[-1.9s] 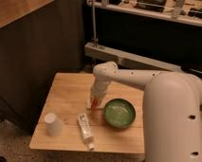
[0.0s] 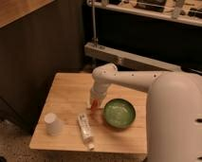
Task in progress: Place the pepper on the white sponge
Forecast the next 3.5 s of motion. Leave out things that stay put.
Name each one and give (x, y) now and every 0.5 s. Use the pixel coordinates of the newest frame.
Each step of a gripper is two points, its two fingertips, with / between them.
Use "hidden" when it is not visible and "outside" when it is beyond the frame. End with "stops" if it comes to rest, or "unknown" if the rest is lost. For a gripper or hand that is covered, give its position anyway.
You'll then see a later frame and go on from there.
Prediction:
robot gripper: (92, 105)/(97, 108) (92, 105)/(97, 108) (92, 104)/(97, 107) (92, 104)/(98, 107) (92, 104)/(98, 106) (92, 103)/(97, 106) (92, 104)/(97, 106) (88, 103)/(101, 107)

